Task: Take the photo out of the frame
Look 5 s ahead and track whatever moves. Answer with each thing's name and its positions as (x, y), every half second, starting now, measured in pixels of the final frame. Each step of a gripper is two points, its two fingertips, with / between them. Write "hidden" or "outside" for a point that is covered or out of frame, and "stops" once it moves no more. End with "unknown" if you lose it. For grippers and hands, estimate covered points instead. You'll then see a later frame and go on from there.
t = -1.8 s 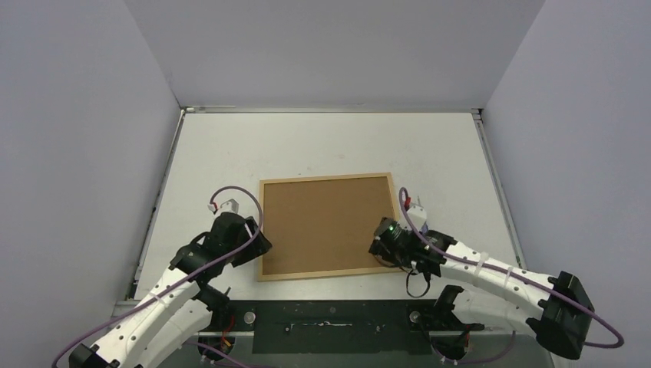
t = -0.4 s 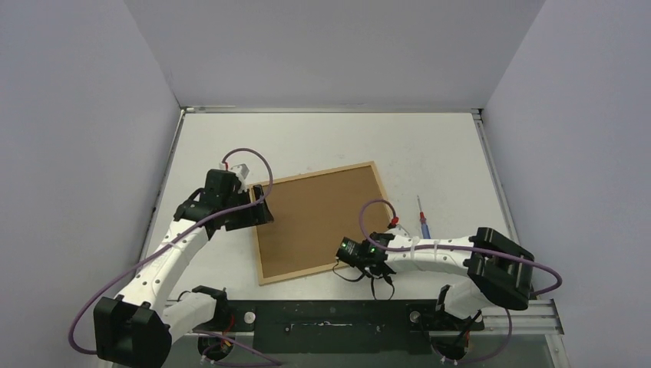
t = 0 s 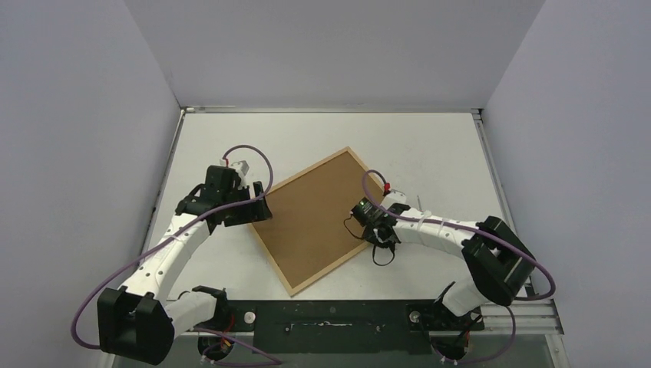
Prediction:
wooden picture frame: (319, 218) (319, 218) (319, 218) (319, 218) (321, 217) (334, 216) (346, 234) stops
brown backing board: (319, 218) (319, 218) (319, 218) (319, 218) (321, 217) (334, 216) (346, 234) stops
robot's left gripper: (248, 219)/(270, 215) (247, 213)/(271, 209) (262, 184)/(281, 186) (272, 190)/(285, 196) (277, 191)/(279, 191) (281, 205)/(283, 204) (294, 251)/(296, 250) (273, 269)/(290, 262) (258, 270)/(276, 261) (254, 271)/(272, 260) (265, 262)/(287, 248)
robot's right gripper: (371, 237)/(379, 240) (374, 220)/(376, 220) (364, 212)/(376, 208) (363, 204)/(382, 202) (374, 211)/(394, 213) (366, 222)/(387, 225) (331, 261)/(353, 257) (300, 304)/(323, 293) (298, 305)/(315, 298) (305, 300)/(312, 297) (305, 297)/(310, 295)

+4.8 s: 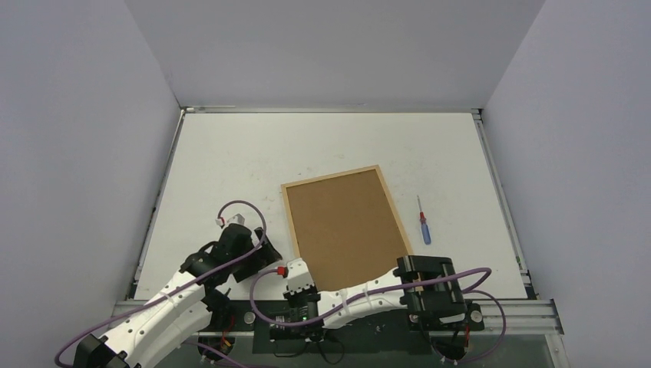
wooden picture frame: (349, 238) (345, 236) (341, 236) (337, 236) (336, 235) (327, 232) (319, 232) (317, 231) (317, 230) (318, 226) (324, 211)
brown backing board: (349, 238) (345, 236) (341, 236) (337, 236) (336, 235) (327, 232) (319, 232) (317, 231) (317, 230) (318, 226) (324, 211)
robot's left gripper: (257, 269)/(280, 256) (275, 241)/(290, 225) (280, 227)/(289, 211) (285, 220)/(290, 211) (288, 215)/(289, 213) (280, 204)/(283, 202) (272, 204)/(275, 202) (271, 202)/(274, 200) (271, 202)/(274, 200) (269, 200)/(272, 196) (245, 190)/(267, 175)
robot's right gripper: (305, 299)/(309, 297) (300, 294)/(305, 292) (299, 296)/(305, 294) (294, 298)/(299, 296) (292, 297)/(297, 294) (293, 310)/(313, 293) (320, 314)/(337, 292) (311, 311)/(327, 285) (308, 292)/(321, 274) (313, 282)/(316, 277) (319, 261)/(325, 256)

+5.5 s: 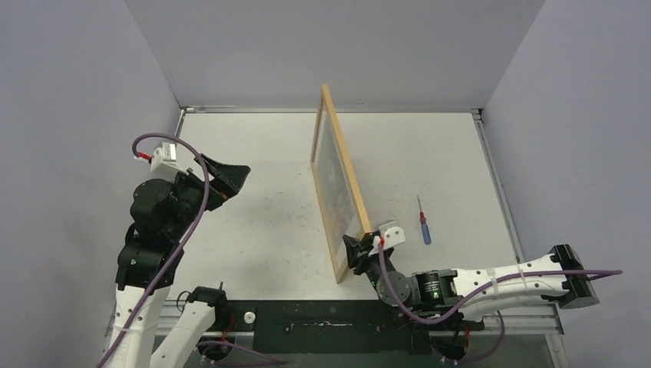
wooden picture frame: (336, 191) (330, 205) (328, 210) (327, 215) (327, 217) (327, 218) (327, 218) (327, 218) (323, 217) (311, 213) (288, 218)
cat and books photo: (335, 192) (330, 203) (328, 209) (327, 214) stops
white mat border: (335, 192) (330, 203) (328, 209) (327, 214) stops
robot's left gripper: (225, 180)/(247, 166) (246, 208)/(267, 193) (256, 247)/(275, 230) (259, 253)/(278, 236) (259, 254)/(279, 237) (259, 255)/(279, 239) (259, 253)/(280, 238) (260, 253)/(281, 238) (260, 253)/(281, 239) (248, 231)/(272, 218) (225, 234)/(253, 219)
robot's right gripper: (344, 235)/(351, 233) (355, 247)/(359, 247) (352, 254)/(355, 256) (355, 262)/(364, 270) (359, 267)/(372, 277) (353, 265)/(373, 273) (377, 227)/(401, 233) (374, 240)/(394, 242) (379, 240)/(386, 240) (367, 231)/(374, 231) (342, 238)/(350, 238)

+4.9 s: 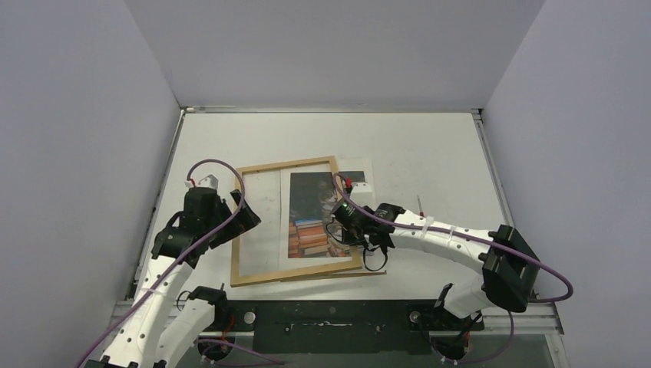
wooden picture frame: (291, 219) (278, 217) (274, 217) (272, 217) (271, 216) (269, 215) (267, 215) (266, 214) (259, 211) stops
robot's left gripper: (231, 233)/(258, 219) (224, 234)/(252, 218) (249, 247)/(272, 230) (271, 246)/(293, 234) (278, 248)/(301, 238) stops
robot's right gripper: (347, 236)/(354, 236) (325, 245)/(332, 245) (313, 240)/(334, 241) (372, 246)/(395, 254) (372, 257)/(389, 265) (378, 261)/(382, 263) (378, 258)/(380, 258) (371, 257)/(373, 258) (361, 261)/(365, 262) (374, 256)/(388, 260) (373, 264)/(385, 269)

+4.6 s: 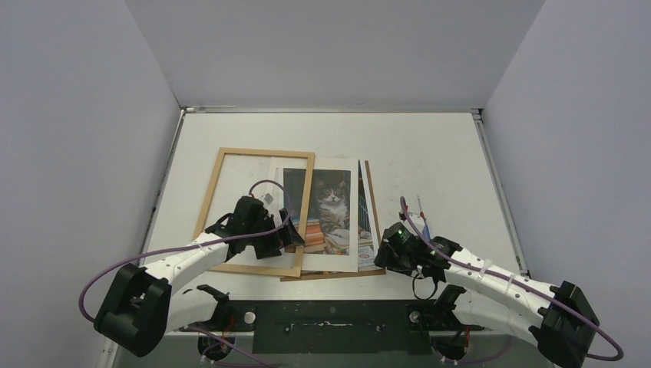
cat and books photo: (324, 213) (324, 213) (324, 213) (324, 213) (324, 213) (330, 210) (341, 207) (343, 202) (328, 195) (313, 187) (317, 185)
white mat border: (316, 212) (316, 212) (316, 212) (316, 212) (316, 212) (319, 210) (323, 205) stops
robot's left gripper: (281, 252)/(304, 242) (281, 252)/(304, 242) (281, 252)/(304, 242) (282, 252)/(304, 242) (282, 252)/(304, 242) (282, 252)/(305, 242) (283, 252)/(305, 242) (282, 246)/(304, 236) (276, 245)/(299, 235) (233, 238)/(259, 222) (212, 240)/(240, 223)
robot's right gripper: (376, 262)/(390, 265) (372, 263)/(384, 268) (371, 262)/(379, 266) (368, 255)/(374, 260) (365, 242)/(371, 248) (362, 236)/(364, 239) (368, 235)/(369, 236) (399, 210)/(401, 210) (409, 179)/(411, 179) (317, 188)/(318, 188) (360, 205)/(361, 206)

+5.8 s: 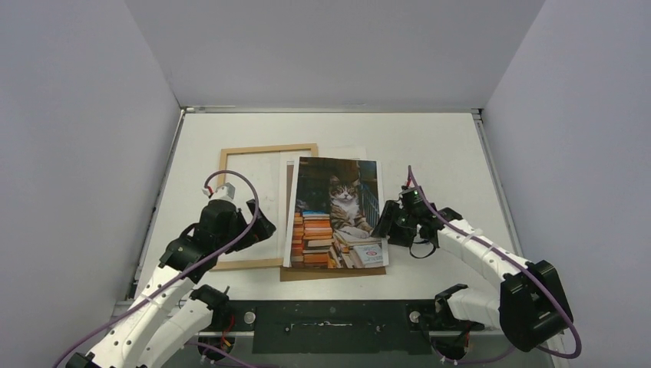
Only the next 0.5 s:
robot's right gripper: (373, 235)/(388, 240) (388, 211)/(420, 217)

